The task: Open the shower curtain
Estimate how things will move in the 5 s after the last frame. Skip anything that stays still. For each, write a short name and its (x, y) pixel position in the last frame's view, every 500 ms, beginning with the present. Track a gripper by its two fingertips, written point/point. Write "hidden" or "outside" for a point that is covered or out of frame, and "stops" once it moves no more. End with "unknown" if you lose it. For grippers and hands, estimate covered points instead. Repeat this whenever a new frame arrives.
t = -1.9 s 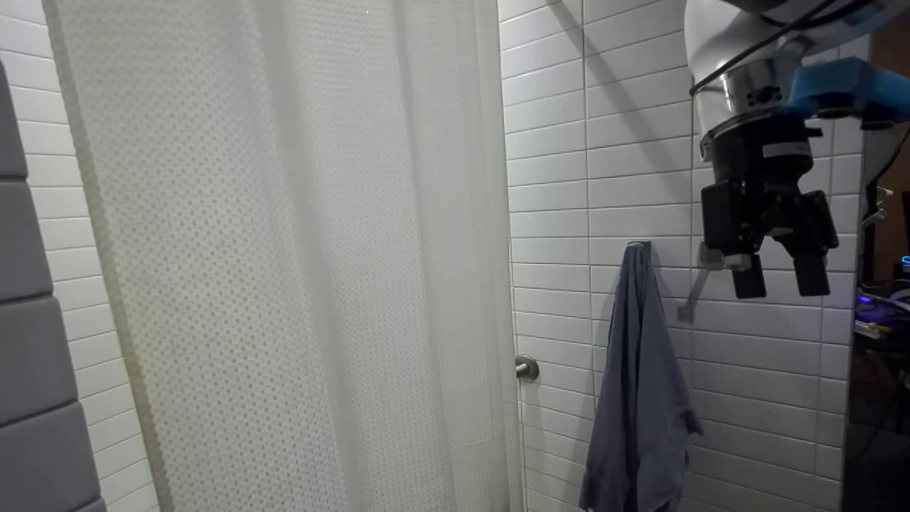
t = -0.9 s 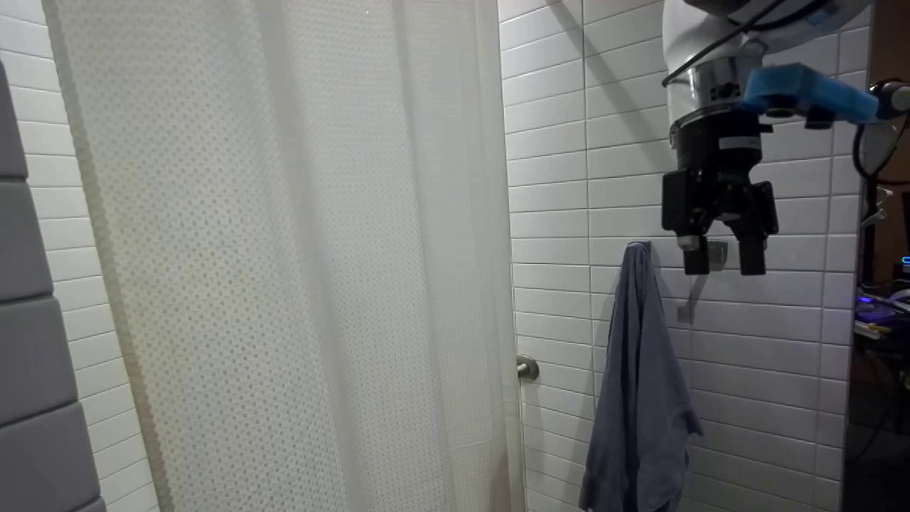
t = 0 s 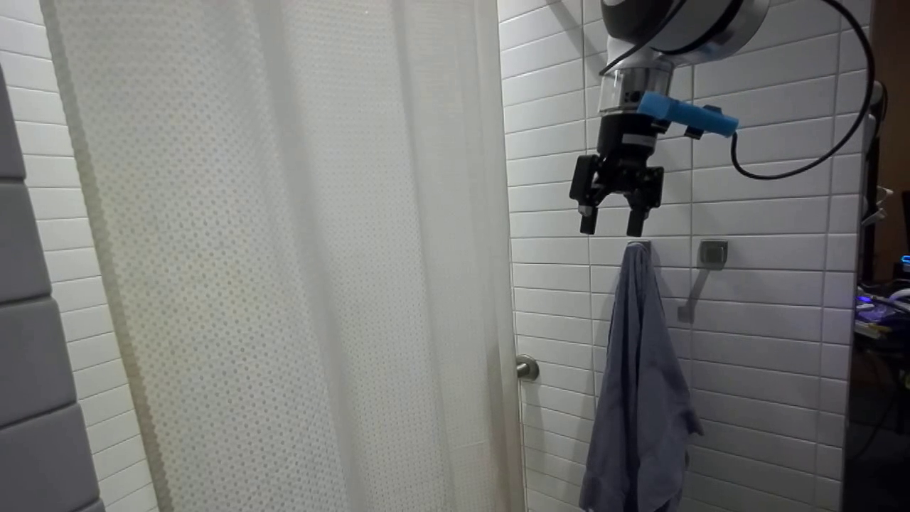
gripper: (631, 240)/(588, 238) (631, 241)/(589, 239) (619, 237)/(580, 235) (579, 231)/(546, 223) (554, 222)/(523, 213) (543, 218)/(512, 209) (542, 218)/(511, 209) (533, 221)/(503, 212) (525, 223)/(496, 214) (516, 227)/(489, 216) (509, 235)/(486, 225)

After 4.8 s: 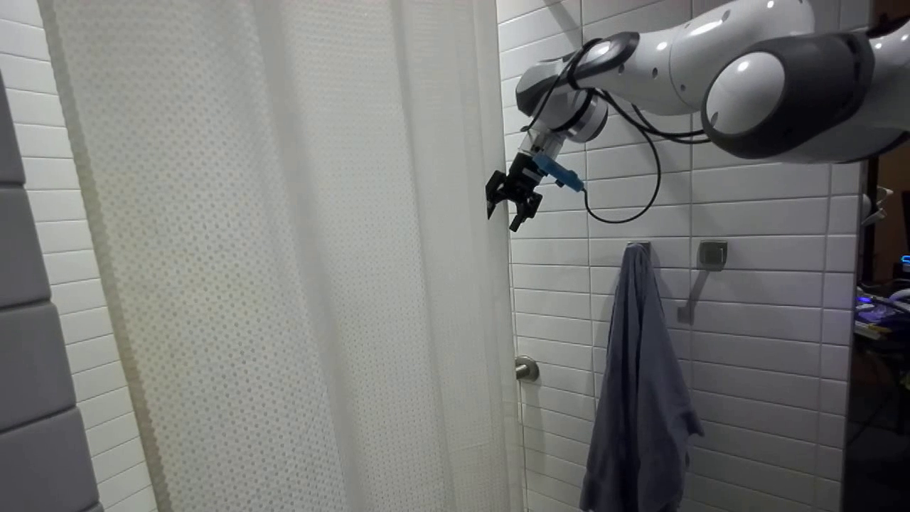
gripper: (511, 231)/(486, 220) (504, 236)/(490, 230) (498, 231)/(497, 230) (498, 235)/(497, 234) (492, 237)/(492, 237) (484, 238)/(483, 238) (478, 241)/(477, 241) (470, 244)/(469, 243) (462, 247)/(461, 246) (464, 258)/(460, 255) (496, 265)/(482, 253)

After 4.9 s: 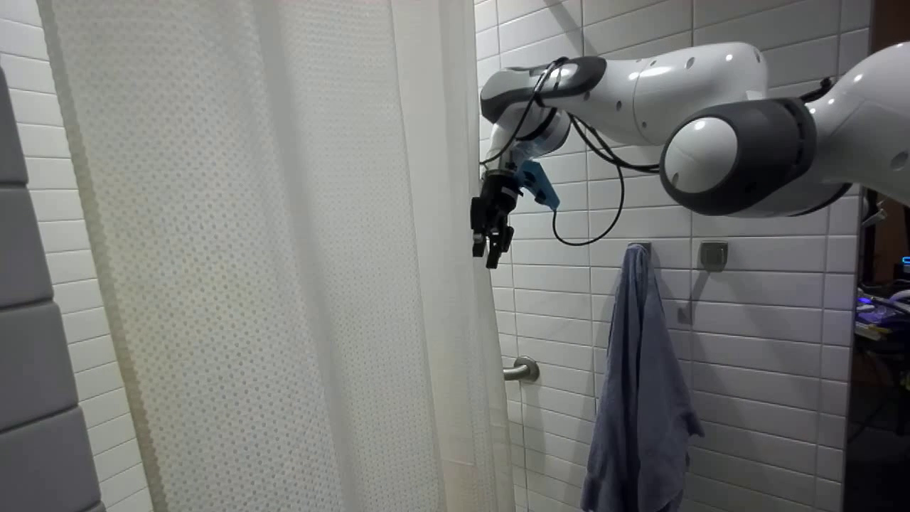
gripper: (491, 268)/(478, 257) (527, 244)/(508, 229) (527, 228)/(512, 217) (503, 211)/(491, 197) (500, 213)/(488, 199) (493, 219)/(482, 206) (474, 231)/(467, 220) (463, 241)/(461, 237) (456, 245)/(456, 244) (446, 249)/(446, 248) (439, 250)/(439, 250)

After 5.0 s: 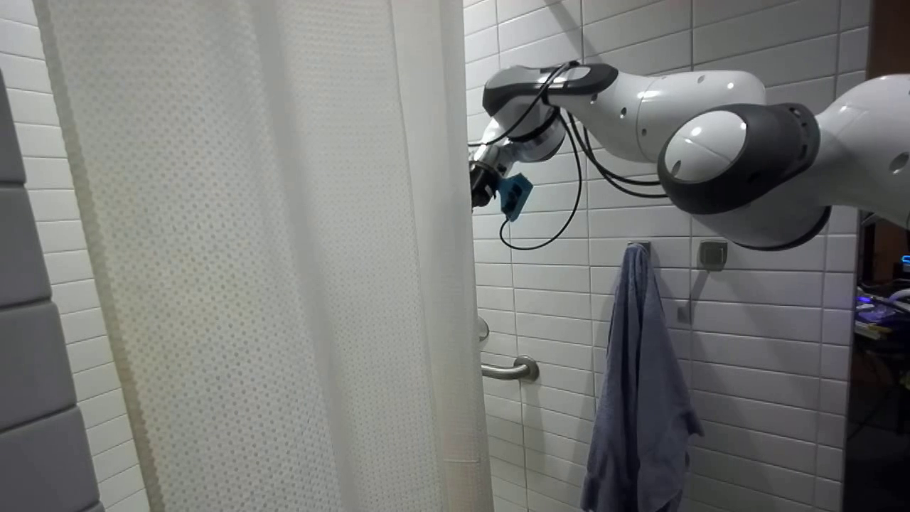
white patterned shower curtain: (282, 246) (278, 246) (273, 246) (268, 246) (263, 246) (260, 246) (260, 246) (260, 246) (260, 246) (260, 246) (248, 247)
gripper: (439, 250)/(439, 250) (433, 252)/(433, 252) (424, 256)/(424, 255) (415, 258)/(415, 257) (409, 261)/(409, 260) (404, 263)/(404, 263) (406, 263)/(406, 263) (407, 263)/(407, 263) (407, 264)/(407, 263) (406, 259)/(407, 259) (379, 265)/(380, 265)

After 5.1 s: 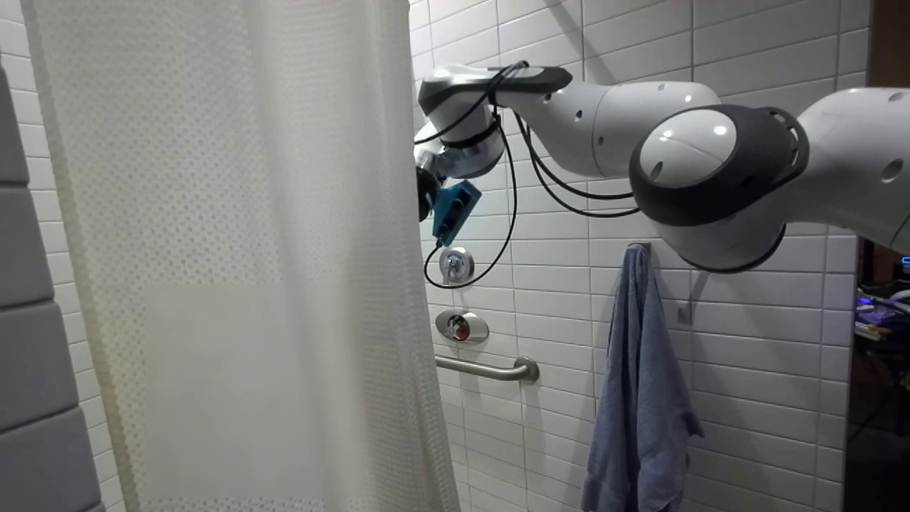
white patterned shower curtain: (246, 247) (220, 250) (213, 249) (211, 250) (192, 249) (177, 249) (173, 249) (173, 249) (173, 249) (170, 249) (158, 248)
gripper: (373, 267)/(373, 267) (331, 280)/(331, 279) (322, 284)/(322, 284) (317, 289)/(317, 289) (282, 293)/(282, 293) (259, 293)/(259, 293) (255, 294)/(255, 293) (255, 294)/(255, 294) (255, 286)/(255, 286) (245, 292)/(245, 291) (209, 302)/(210, 302)

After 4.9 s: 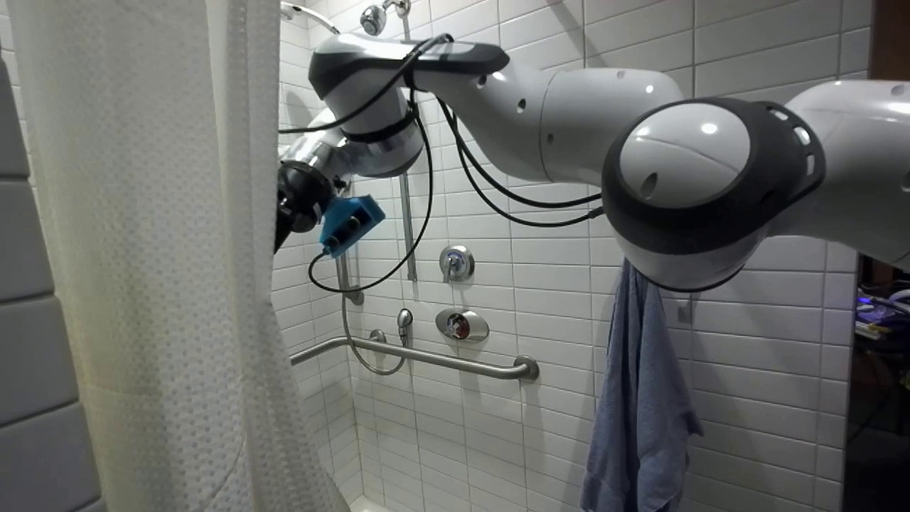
white patterned shower curtain: (165, 249) (142, 247) (141, 247) (142, 247) (142, 247) (143, 247) (144, 247) (146, 246) (150, 246) (162, 246) (168, 247)
gripper: (221, 299)/(221, 299) (180, 309)/(181, 309) (172, 312)/(172, 312) (162, 316)/(162, 316) (152, 321)/(152, 321) (150, 325)/(150, 324) (150, 406)/(165, 398) (151, 471)/(185, 453) (181, 453)/(203, 437) (222, 402)/(224, 384) (238, 368)/(224, 346)

